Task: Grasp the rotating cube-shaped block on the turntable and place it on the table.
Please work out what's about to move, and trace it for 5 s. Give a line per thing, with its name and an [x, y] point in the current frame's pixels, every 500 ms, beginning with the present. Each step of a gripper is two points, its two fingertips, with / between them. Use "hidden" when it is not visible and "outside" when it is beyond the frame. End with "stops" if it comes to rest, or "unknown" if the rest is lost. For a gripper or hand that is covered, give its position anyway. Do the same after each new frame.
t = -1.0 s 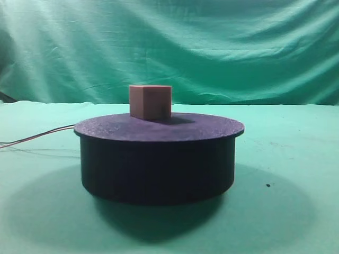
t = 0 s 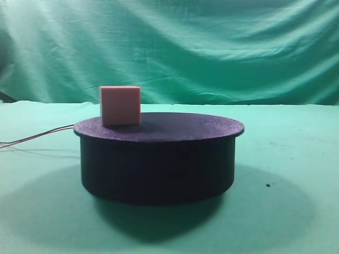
pink cube block: [120, 106] [132, 108] [148, 110] [175, 109] [197, 107] [213, 80] [239, 23] [293, 95] [320, 152] [322, 157] [322, 157]
robot gripper: outside outside outside outside [245, 21]/[308, 39] [189, 20]/[244, 39] [222, 12]/[261, 14] [279, 98]/[314, 94] [281, 121]/[335, 122] [323, 3]/[338, 5] outside

